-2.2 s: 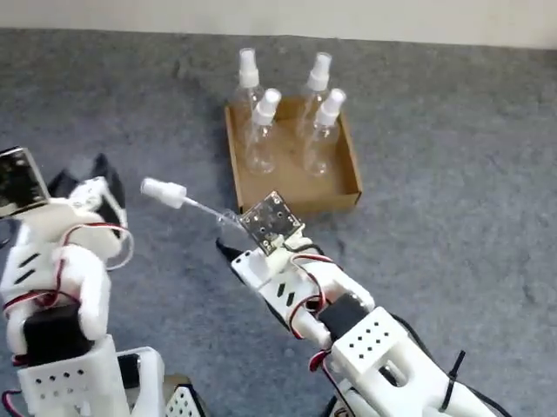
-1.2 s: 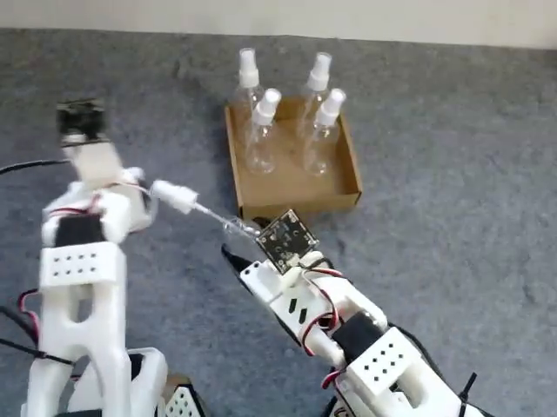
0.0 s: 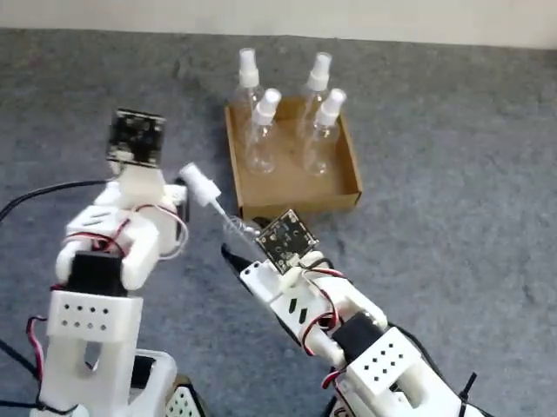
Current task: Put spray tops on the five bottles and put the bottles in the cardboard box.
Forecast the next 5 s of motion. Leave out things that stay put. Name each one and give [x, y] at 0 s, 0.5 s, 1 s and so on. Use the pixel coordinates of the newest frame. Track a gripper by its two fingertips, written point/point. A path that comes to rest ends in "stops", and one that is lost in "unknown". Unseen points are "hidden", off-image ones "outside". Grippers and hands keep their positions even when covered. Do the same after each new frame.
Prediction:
white spray top: [205, 190] [212, 191] [206, 204] [229, 213] [228, 217] [233, 213] [231, 196] [218, 158] [229, 139] [267, 144] [276, 136]
clear plastic bottle: [254, 245] [254, 245] [254, 245] [255, 246] [256, 245] [264, 241] [261, 227] [245, 196] [246, 178] [270, 177] [278, 171]
left gripper: [165, 182]/[178, 179] [176, 186]/[189, 184] [162, 175]/[176, 171] [195, 195]/[210, 195] [184, 183]/[205, 180] [161, 193]/[186, 193] [155, 201]/[189, 207] [174, 202]/[225, 222] [184, 203]/[245, 227] [175, 202]/[231, 216] [151, 198]/[181, 203]
right gripper: [223, 246]/[254, 219] [223, 246]/[254, 219] [223, 246]/[254, 219] [223, 246]/[254, 219] [224, 245]/[255, 218] [227, 239]/[260, 214] [224, 223]/[259, 201] [210, 193]/[248, 174] [216, 176]/[255, 160] [247, 175]/[285, 160] [257, 161]/[294, 150]

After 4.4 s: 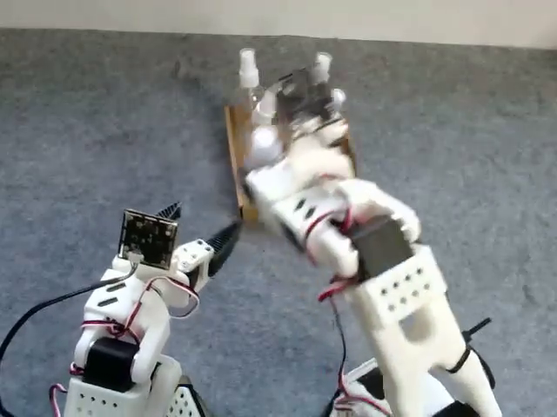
white spray top: [265, 145] [274, 138] [283, 133] [286, 136] [287, 144] [294, 142] [299, 140] stops
clear plastic bottle: [269, 178] [276, 172] [282, 167] [285, 169] [286, 176] [292, 176] stops
left gripper: [180, 202]/[241, 219] [156, 199]/[191, 205] [137, 196]/[151, 195] [137, 196]/[151, 195] [137, 196]/[151, 195] [137, 196]/[151, 195] [137, 196]/[151, 195] [137, 196]/[151, 195] [133, 195]/[148, 193] [133, 223]/[147, 221] [135, 270]/[147, 268]
right gripper: [245, 178]/[284, 162] [255, 164]/[292, 152] [263, 152]/[299, 145] [265, 153]/[301, 147] [265, 161]/[302, 154] [270, 159]/[314, 151] [275, 170]/[326, 155] [278, 160]/[328, 147] [301, 201]/[332, 192] [326, 255]/[341, 250] [343, 294]/[354, 290]

